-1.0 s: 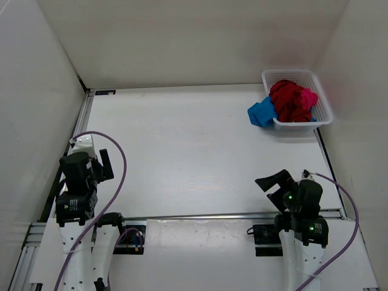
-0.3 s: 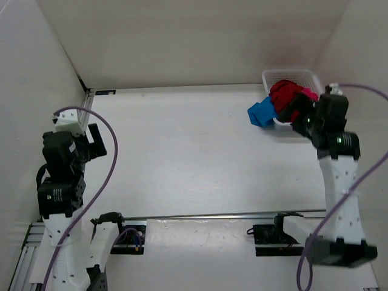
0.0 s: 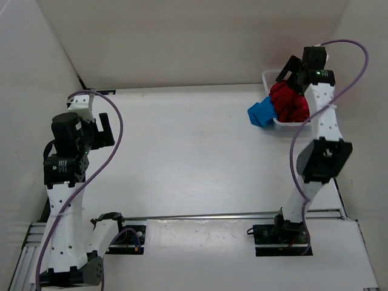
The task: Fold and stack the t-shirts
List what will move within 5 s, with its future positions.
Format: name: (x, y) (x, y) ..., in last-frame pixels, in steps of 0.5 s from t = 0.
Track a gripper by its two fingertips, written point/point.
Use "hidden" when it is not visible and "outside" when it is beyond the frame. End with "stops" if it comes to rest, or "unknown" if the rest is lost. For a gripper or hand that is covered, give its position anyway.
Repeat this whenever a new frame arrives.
dark red t-shirt: (290, 101) (288, 100) (252, 65) (206, 148) (210, 159) (210, 158) (210, 154) (211, 137) (207, 119) (187, 109) (199, 153)
robot's left gripper: (85, 133)/(109, 131) (87, 135)/(111, 132) (88, 138)/(112, 136) (96, 140)/(119, 139) (127, 156)/(145, 158) (188, 179)/(200, 193) (192, 199)/(192, 199) (160, 154)/(160, 154) (114, 103)/(114, 103) (112, 95)/(112, 95) (125, 183)/(141, 187)
robot's right gripper: (280, 82)/(299, 92) (288, 92)/(288, 92) (248, 44)/(249, 44) (215, 112)/(218, 111) (224, 146)/(242, 148) (234, 149)/(250, 156) (237, 153)/(238, 154) (250, 111)/(250, 111) (274, 84)/(274, 84) (264, 97)/(264, 97) (248, 174)/(261, 182)

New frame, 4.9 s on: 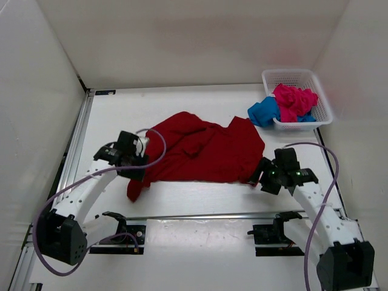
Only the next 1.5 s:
robot's left gripper: (129, 176)/(141, 179) (109, 173)/(128, 172) (110, 184)/(128, 183) (110, 187)/(128, 185)
robot's right gripper: (248, 180)/(261, 187) (220, 130)/(233, 135) (202, 131)/(214, 137) (214, 136)/(214, 136)

